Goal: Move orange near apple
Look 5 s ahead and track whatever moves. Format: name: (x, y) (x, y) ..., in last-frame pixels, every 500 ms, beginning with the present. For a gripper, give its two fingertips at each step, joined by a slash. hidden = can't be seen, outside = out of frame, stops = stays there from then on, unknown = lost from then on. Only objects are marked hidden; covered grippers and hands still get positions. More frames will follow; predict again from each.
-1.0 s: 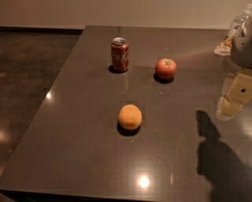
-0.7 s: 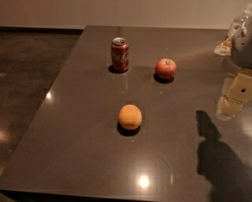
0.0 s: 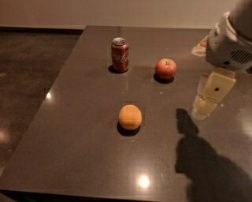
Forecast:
orange: (130, 117) (130, 117) (130, 117) (130, 117) (130, 117) (134, 111) (142, 101) (154, 94) (165, 88) (171, 85) (175, 83)
robot gripper: (198, 116)/(193, 52) (168, 127)/(163, 65) (144, 142)/(138, 79) (134, 148)/(130, 89) (128, 140)/(126, 102) (132, 125)/(133, 105) (138, 114)/(139, 96) (148, 106)/(150, 89) (158, 97)/(162, 82) (163, 93)/(167, 79) (166, 92)/(171, 78)

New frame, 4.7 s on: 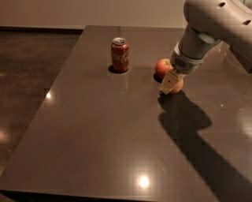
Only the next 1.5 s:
orange: (173, 84) (176, 83) (177, 83) (178, 83)
robot gripper: (164, 92)/(169, 78) (166, 91)/(172, 77) (168, 91)/(174, 77) (169, 91)/(175, 77)

